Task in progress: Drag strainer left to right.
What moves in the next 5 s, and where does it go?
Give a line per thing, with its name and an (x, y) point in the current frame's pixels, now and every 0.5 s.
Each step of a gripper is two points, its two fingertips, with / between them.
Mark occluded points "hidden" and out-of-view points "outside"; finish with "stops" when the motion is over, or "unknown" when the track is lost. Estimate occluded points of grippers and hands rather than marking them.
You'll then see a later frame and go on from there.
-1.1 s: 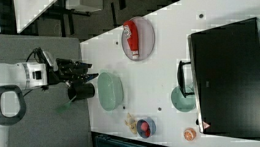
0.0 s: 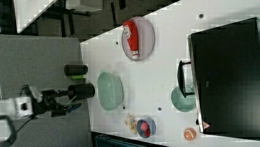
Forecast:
green oval strainer: (110, 91) (110, 91) (110, 91) (111, 91) (112, 92) (114, 90) (117, 89) (122, 89) (131, 88) (139, 86) (147, 86)
black robot gripper: (74, 92)/(81, 104) (86, 90)/(91, 103) (98, 89)/(101, 102) (105, 86)/(108, 100) (112, 83)/(115, 98) (116, 79)/(118, 96) (119, 77)/(121, 94) (127, 80)/(127, 98) (137, 77)/(137, 96) (146, 75)/(146, 94) (154, 74)/(154, 93)

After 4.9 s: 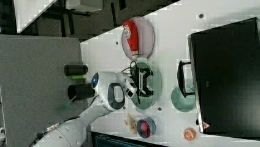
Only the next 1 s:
green oval strainer: (146, 85) (150, 87) (155, 89)
black robot gripper: (153, 73)/(153, 93) (157, 75)/(158, 94) (161, 76)/(164, 94)

